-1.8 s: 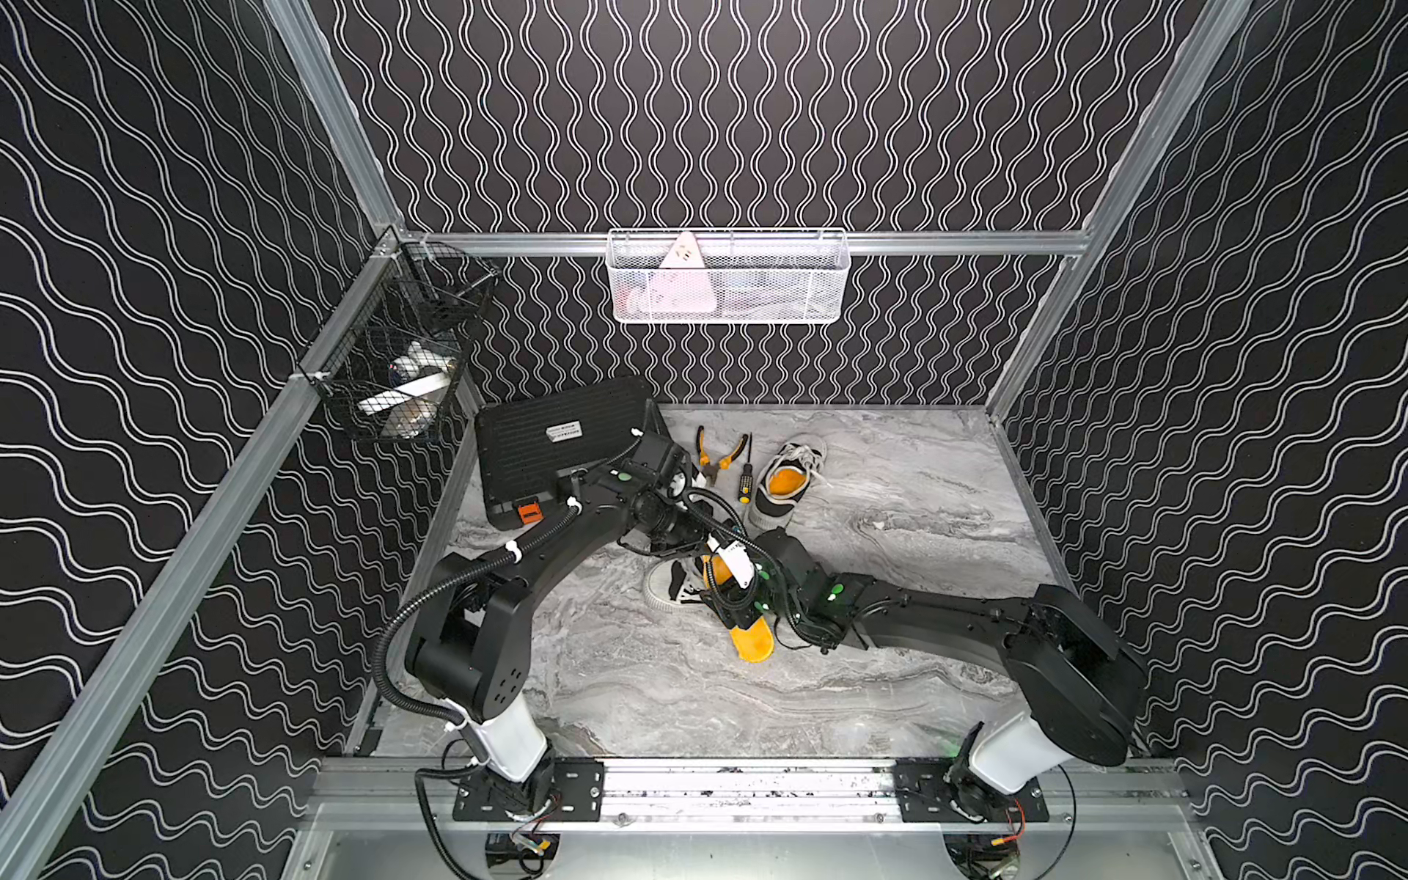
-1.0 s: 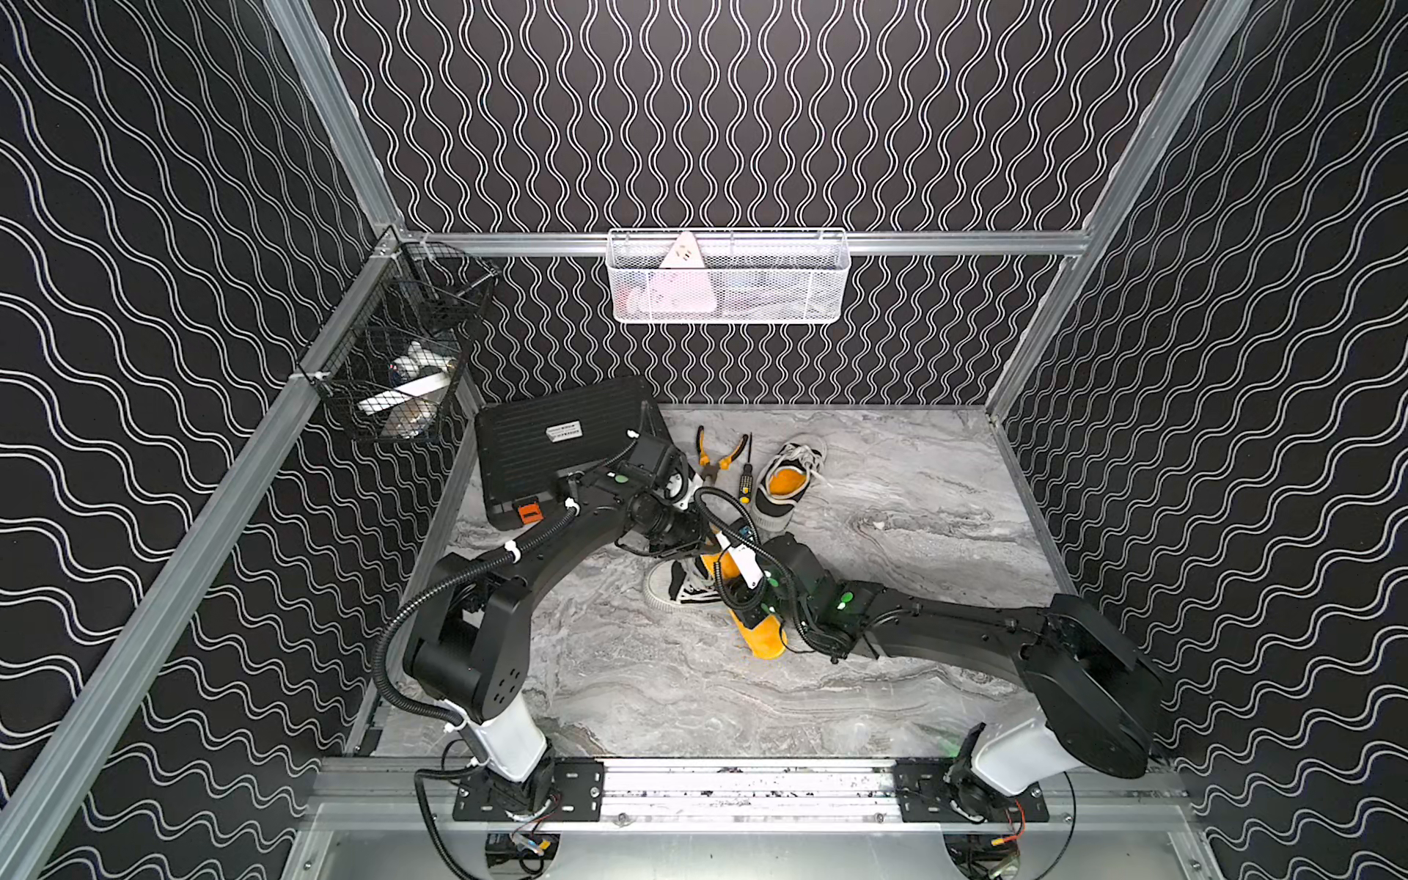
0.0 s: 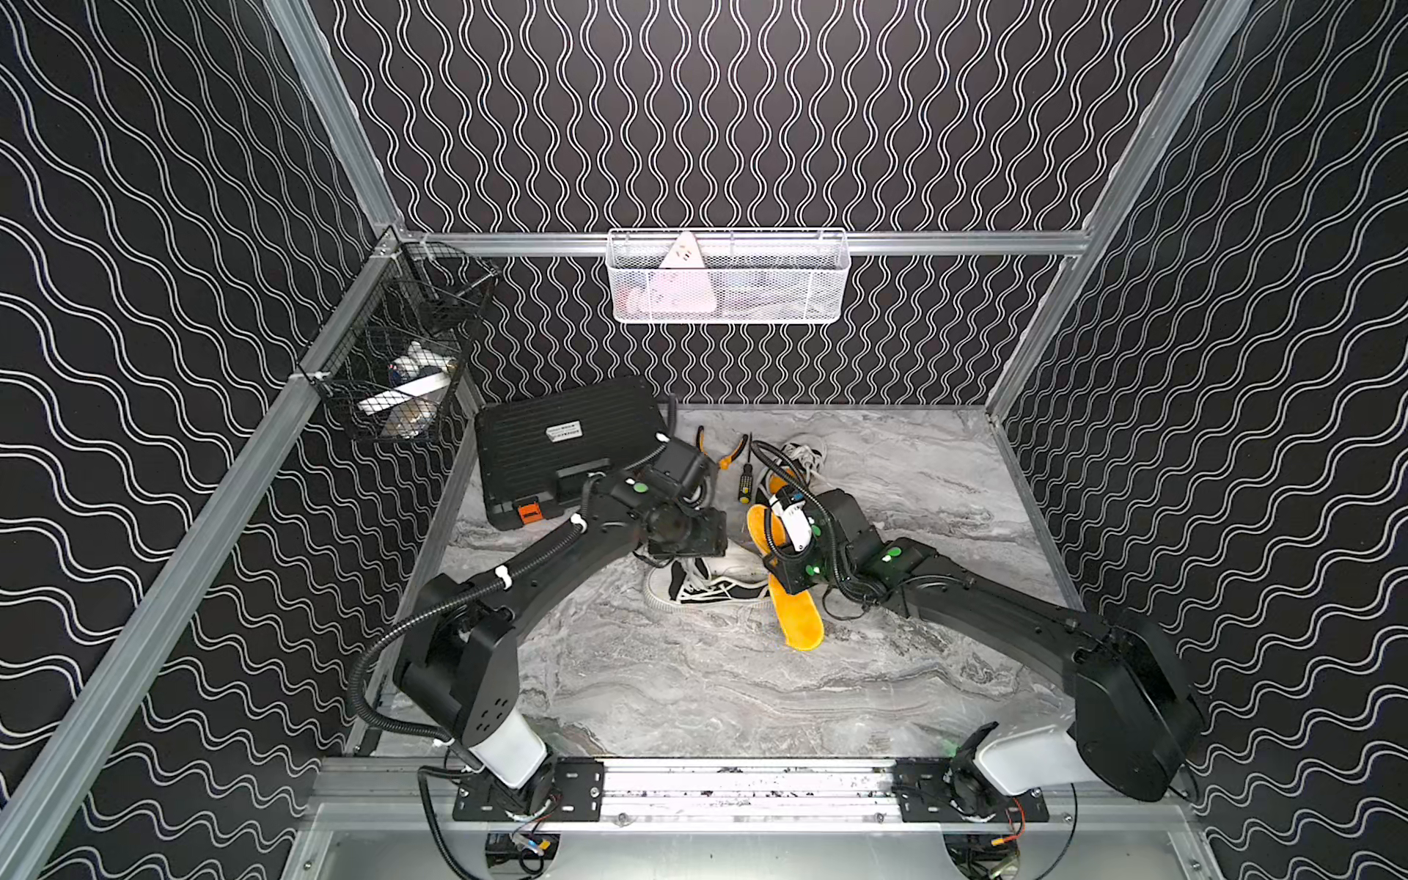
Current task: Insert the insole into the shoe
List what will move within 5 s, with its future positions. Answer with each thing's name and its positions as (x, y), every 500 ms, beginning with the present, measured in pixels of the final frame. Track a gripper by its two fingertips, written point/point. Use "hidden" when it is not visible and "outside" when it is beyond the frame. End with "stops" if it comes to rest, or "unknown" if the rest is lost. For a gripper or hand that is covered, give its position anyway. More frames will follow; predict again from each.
orange insole: (783, 576) (785, 576) (798, 589) (811, 602) (805, 637) (798, 638) (791, 629) (784, 619) (776, 612) stops
black and white sneaker: (708, 581) (713, 579) (729, 580) (745, 581) (753, 588) (756, 593) stops
robot's left gripper: (687, 546)/(725, 544) (674, 559)/(708, 560) (702, 554)/(707, 554) (742, 548)/(743, 548) (751, 561)/(752, 561) stops
robot's right gripper: (766, 561)/(780, 555) (767, 562)/(782, 556) (769, 564)/(784, 559) (791, 580)/(806, 574) (778, 626)/(792, 620) (769, 617)/(787, 610) (753, 602)/(783, 593) (788, 599)/(826, 594) (790, 603)/(797, 604) (777, 591)/(781, 591) (773, 574)/(776, 574)

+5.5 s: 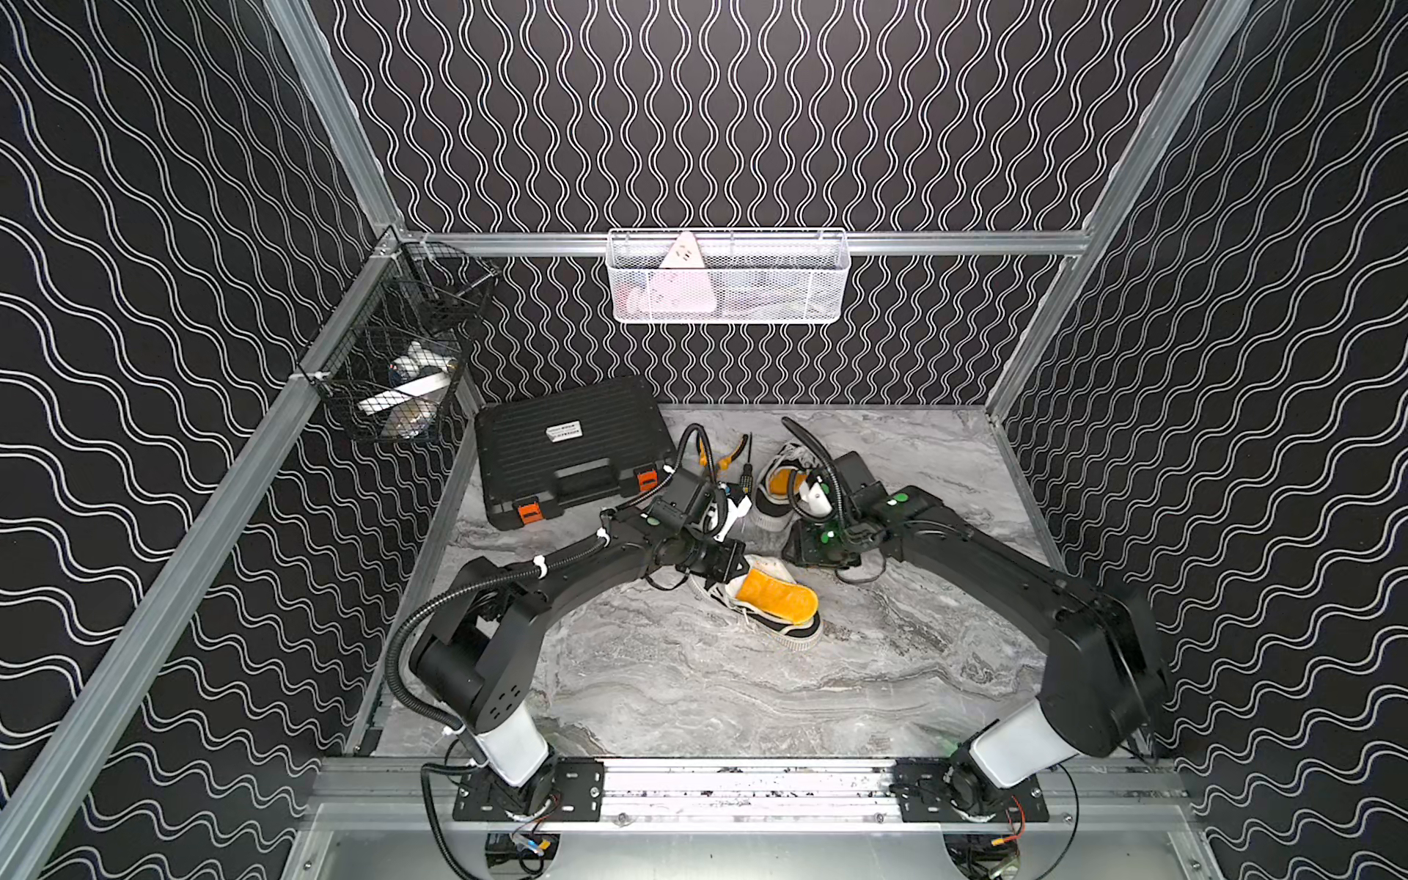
robot's right gripper: (783, 557)/(804, 558) (806, 603)/(812, 604) (777, 588)/(781, 589) (799, 607)/(805, 607) (800, 577)/(838, 576) (796, 588)/(834, 589) (794, 572)/(832, 573) (800, 554)/(838, 556) (797, 580)/(831, 570) (805, 576)/(839, 567) (814, 592)/(836, 586)

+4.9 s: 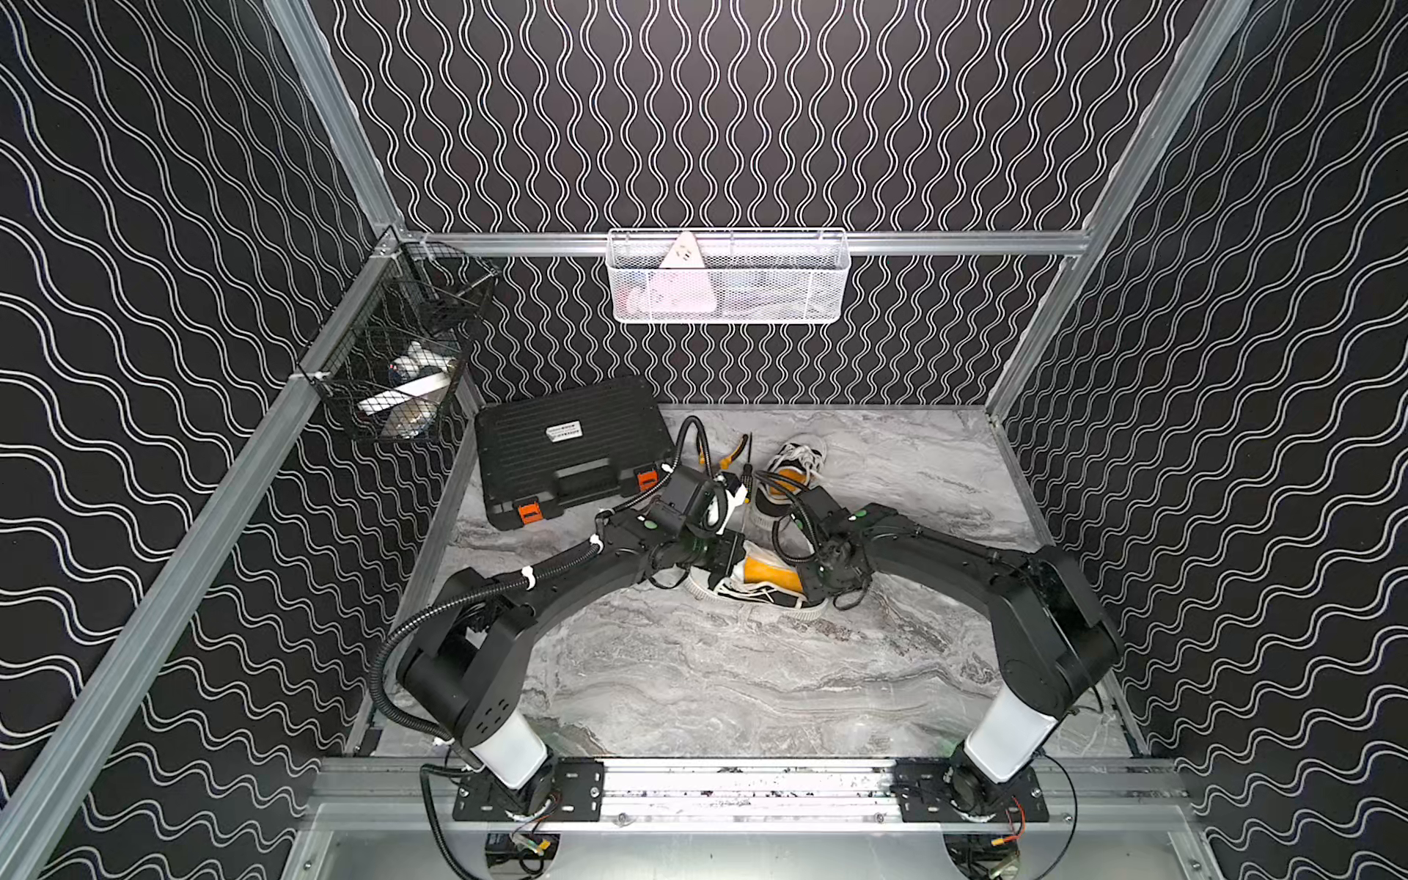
orange insole: (770, 574) (768, 572) (771, 574) (764, 578) (753, 585) (755, 592) (760, 595) (763, 596) (766, 590) (818, 580) (852, 542)
black and white sneaker: (759, 576) (757, 574) (760, 574) (756, 580) (745, 584) (749, 590) (753, 595) (757, 598) (765, 598) (819, 594) (852, 555)
robot's left gripper: (742, 554)/(743, 555) (740, 558)/(741, 559) (740, 558)/(741, 559) (741, 556)/(743, 557) (738, 560)/(739, 561) (738, 565)/(739, 566) (744, 573)/(745, 574) (747, 564)/(750, 565) (738, 555)/(760, 563) (721, 519)/(754, 526) (689, 512)/(724, 514)
robot's right gripper: (813, 593)/(841, 585) (801, 575)/(828, 569) (809, 577)/(834, 572) (817, 587)/(833, 583) (768, 599)/(801, 603) (752, 579)/(785, 579) (741, 578)/(765, 577) (775, 587)/(787, 588) (776, 583)/(778, 584) (842, 593)/(843, 594) (885, 560)/(886, 561)

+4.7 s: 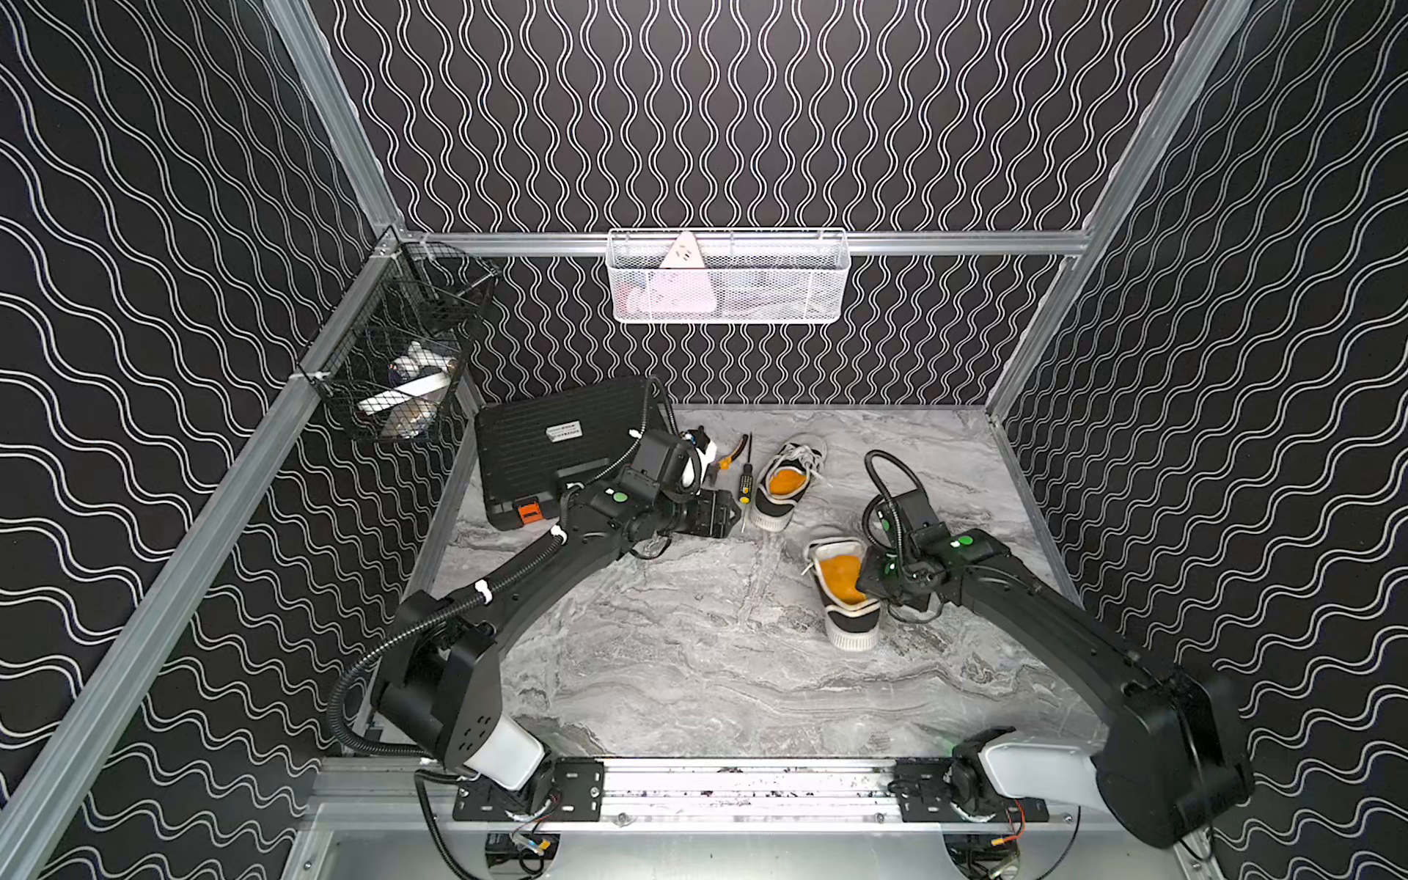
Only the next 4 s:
orange insole: (843, 576) (852, 525) (845, 488) (845, 488) (845, 488) (851, 489) stops
black and white sneaker: (845, 592) (851, 538) (843, 497) (843, 497) (843, 497) (849, 498) stops
robot's left gripper: (706, 510)/(740, 514) (684, 514)/(720, 516) (682, 515)/(718, 517) (680, 519)/(716, 521) (681, 515)/(717, 518) (676, 513)/(712, 515) (678, 514)/(713, 516) (624, 504)/(677, 508) (549, 545)/(601, 547)
robot's right gripper: (869, 586)/(870, 586) (877, 537)/(877, 538) (859, 499)/(869, 507) (845, 484)/(877, 502) (798, 480)/(836, 493) (828, 496)/(847, 501) (817, 477)/(850, 483) (874, 500)/(927, 514) (929, 533)/(982, 553)

